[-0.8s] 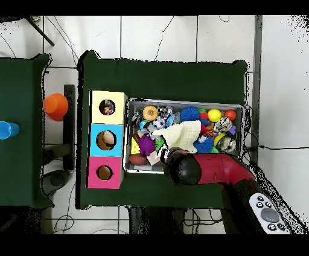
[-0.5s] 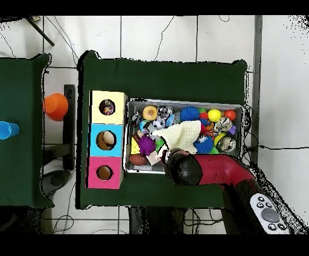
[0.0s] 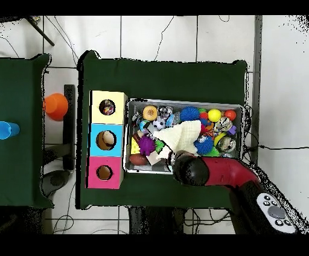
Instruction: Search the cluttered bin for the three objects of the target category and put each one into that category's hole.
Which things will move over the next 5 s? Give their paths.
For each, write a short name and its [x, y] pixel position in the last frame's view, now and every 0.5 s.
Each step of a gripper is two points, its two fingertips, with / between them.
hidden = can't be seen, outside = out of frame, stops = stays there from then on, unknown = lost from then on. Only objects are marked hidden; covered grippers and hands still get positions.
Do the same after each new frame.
gripper: [173, 155]/[183, 155] [184, 155]/[193, 157] [190, 152]/[199, 153] [190, 147]/[199, 149] [194, 150]/[204, 152] [197, 148]/[207, 150] [198, 136]/[208, 137] [200, 125]/[210, 126] [206, 121]/[216, 122] [210, 121]/[219, 122] [208, 122]/[217, 122]

